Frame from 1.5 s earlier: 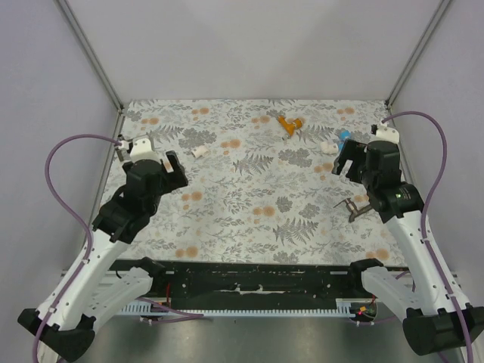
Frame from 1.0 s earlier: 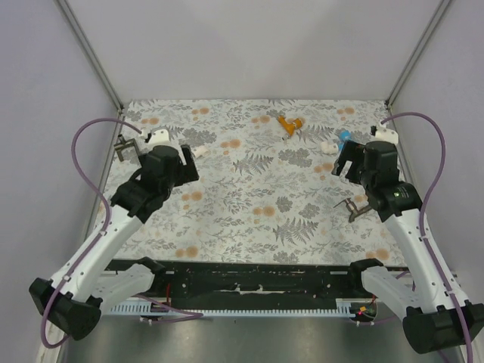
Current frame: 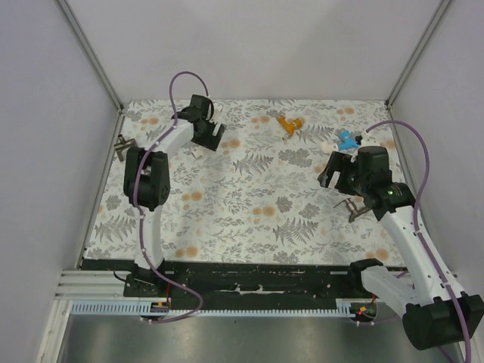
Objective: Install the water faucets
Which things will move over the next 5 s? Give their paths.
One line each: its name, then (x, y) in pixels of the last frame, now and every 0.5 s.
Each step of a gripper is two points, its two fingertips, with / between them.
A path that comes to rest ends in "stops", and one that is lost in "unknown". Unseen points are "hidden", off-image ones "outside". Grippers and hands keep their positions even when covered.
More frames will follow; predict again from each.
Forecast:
white elbow pipe fitting: (200, 152) (197, 164) (194, 177) (184, 197) (185, 200) (186, 201) (188, 203) (190, 203) (193, 202) stops
orange faucet: (290, 126) (290, 126) (290, 126) (290, 126) (290, 126) (290, 126) (290, 135) (291, 151) (285, 180) (280, 189) (278, 191)
robot's left gripper: (195, 141)/(214, 149) (198, 152)/(210, 158) (190, 174)/(202, 175) (179, 197)/(191, 192) (181, 199)/(191, 190) (181, 202)/(190, 192) (180, 204)/(189, 194) (183, 206)/(192, 196) (189, 204)/(197, 193) stops
robot's right gripper: (320, 178)/(345, 184) (325, 179)/(351, 185) (329, 179)/(356, 184) (331, 180)/(357, 188) (310, 165)/(329, 173) (296, 136)/(312, 144) (289, 130)/(301, 137) (295, 137)/(296, 138) (293, 186)/(295, 186) (287, 200)/(297, 201) (281, 200)/(292, 200)

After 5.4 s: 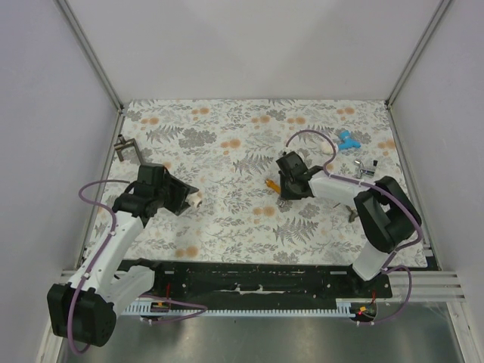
white elbow pipe fitting: (194, 199) (200, 193) (209, 179) (209, 175) (208, 173) (207, 173) (206, 174) (205, 169) (201, 167) (198, 164) (199, 163)
orange faucet: (278, 188) (260, 176) (239, 175) (238, 173) (236, 171) (235, 171) (233, 172) (228, 175) stops
robot's left gripper: (190, 202)/(196, 190) (199, 196)/(202, 183) (208, 182)/(210, 168) (208, 179)/(209, 164) (207, 177)/(207, 163) (205, 177)/(206, 163) (204, 177)/(205, 163) (203, 170)/(203, 158) (197, 166)/(201, 156) (195, 163)/(199, 156) (195, 162)/(199, 157)
robot's right gripper: (284, 197)/(289, 197) (272, 183)/(278, 180) (250, 182)/(254, 178) (248, 181)/(253, 177) (246, 181)/(251, 177) (243, 181)/(248, 177) (240, 183)/(245, 179) (238, 183)/(243, 179) (233, 184)/(239, 181) (230, 185)/(235, 183) (231, 184)/(235, 183)

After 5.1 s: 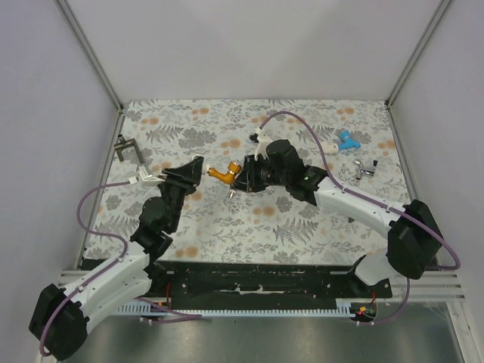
white elbow pipe fitting: (200, 163) (206, 161) (210, 157) (210, 158) (211, 164) (209, 173) (209, 179) (209, 184) (209, 185) (210, 182) (209, 170)
orange faucet: (226, 175) (228, 174) (230, 171) (230, 172) (230, 177) (229, 184) (228, 191) (229, 196) (229, 197) (229, 196) (229, 186)
robot's left gripper: (197, 162)/(202, 157) (203, 160)/(209, 156) (207, 154)/(213, 154) (208, 147)/(215, 148) (206, 156)/(212, 151) (205, 175)/(212, 167) (205, 181)/(212, 172) (205, 185)/(212, 175) (206, 186)/(213, 176) (207, 184)/(214, 174) (208, 169)/(212, 160)
robot's right gripper: (233, 184)/(237, 184) (234, 185)/(237, 185) (234, 182)/(236, 183) (235, 178)/(237, 179) (238, 177)/(240, 178) (239, 173)/(250, 174) (238, 205)/(248, 188) (229, 215)/(236, 195) (232, 216)/(238, 198) (229, 205)/(232, 197) (228, 192)/(232, 187)

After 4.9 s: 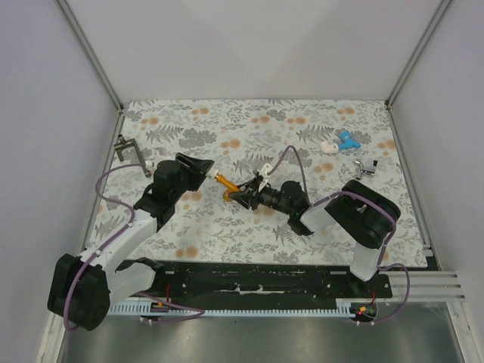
white elbow pipe fitting: (210, 172) (202, 154) (212, 149) (220, 148) (214, 147) (204, 137) (195, 132) (189, 136) (198, 147) (200, 144) (197, 137)
orange faucet: (230, 188) (223, 174) (236, 166) (243, 162) (237, 161) (231, 153) (223, 148) (215, 152) (219, 164) (224, 159) (228, 147)
robot's left gripper: (208, 171)/(212, 161) (200, 151)/(203, 148) (183, 153)/(194, 141) (201, 158)/(211, 141) (220, 148)/(222, 142) (211, 140)/(212, 136) (195, 133)/(197, 131) (189, 139)/(194, 133) (194, 146)/(200, 140) (197, 145)/(202, 139) (199, 135)/(202, 134)
robot's right gripper: (229, 193)/(232, 188) (224, 180)/(225, 177) (235, 168)/(238, 163) (245, 169)/(249, 162) (242, 168)/(246, 162) (234, 161)/(236, 158) (233, 152)/(239, 148) (242, 171)/(253, 149) (223, 178)/(230, 156) (220, 165)/(223, 159) (227, 154)/(229, 150)

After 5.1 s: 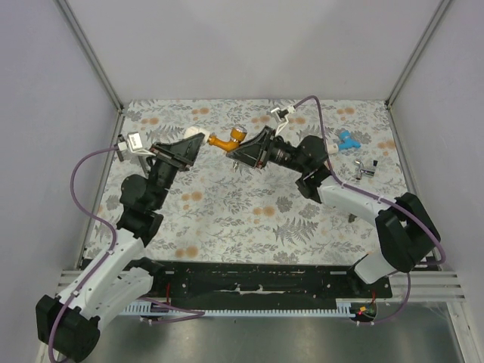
white elbow pipe fitting: (197, 135) (193, 137) (199, 145) (208, 145) (210, 142) (202, 133) (191, 133) (184, 130) (193, 139) (196, 138) (192, 121)
orange faucet: (229, 144) (222, 144) (226, 154) (233, 156) (235, 155) (230, 148) (218, 146) (210, 146) (216, 156) (220, 156) (223, 138)
robot's left gripper: (199, 135)/(202, 133) (194, 141)/(199, 136) (198, 148)/(203, 142) (208, 150)/(213, 143) (213, 147)/(217, 141) (203, 132)/(208, 132) (191, 135)/(197, 133) (183, 134)/(190, 130) (191, 143)/(198, 138) (196, 145)/(202, 139) (203, 143)/(205, 143)
robot's right gripper: (228, 151)/(229, 149) (248, 150)/(259, 141) (241, 179)/(250, 156) (235, 173)/(242, 153) (235, 159)/(238, 152) (226, 145)/(226, 144) (239, 134)/(243, 135) (238, 154)/(250, 134) (222, 174)/(228, 152) (218, 162)/(221, 155) (220, 142)/(220, 141)

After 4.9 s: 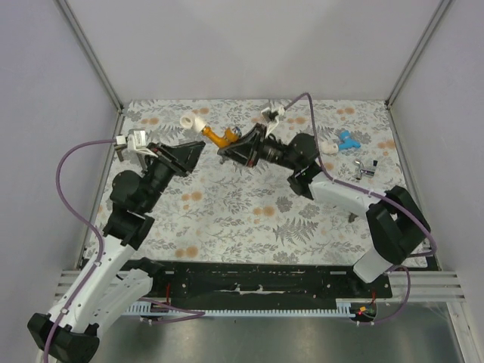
white elbow pipe fitting: (192, 122) (197, 117) (213, 123) (214, 129) (214, 125) (213, 130) (206, 142) (200, 140) (193, 145) (193, 152) (198, 153)
orange faucet: (223, 139) (226, 132) (239, 136) (238, 141) (239, 141) (238, 144) (230, 153) (227, 145) (220, 147) (220, 157) (226, 158)
robot's left gripper: (198, 141)/(203, 141) (190, 139)/(199, 139) (184, 139)/(198, 125) (211, 136)/(218, 125) (212, 129)/(212, 129) (202, 133)/(209, 119) (210, 132)/(213, 125) (201, 127)/(201, 122) (188, 132)/(190, 126) (189, 145)/(191, 138) (202, 145)/(203, 136)
robot's right gripper: (219, 150)/(220, 148) (223, 144)/(223, 144) (240, 149)/(243, 147) (240, 153)/(243, 150) (239, 148)/(242, 147) (239, 156)/(241, 154) (234, 163)/(237, 159) (229, 154)/(231, 154) (229, 136)/(239, 138) (234, 176)/(243, 147) (224, 179)/(232, 149)

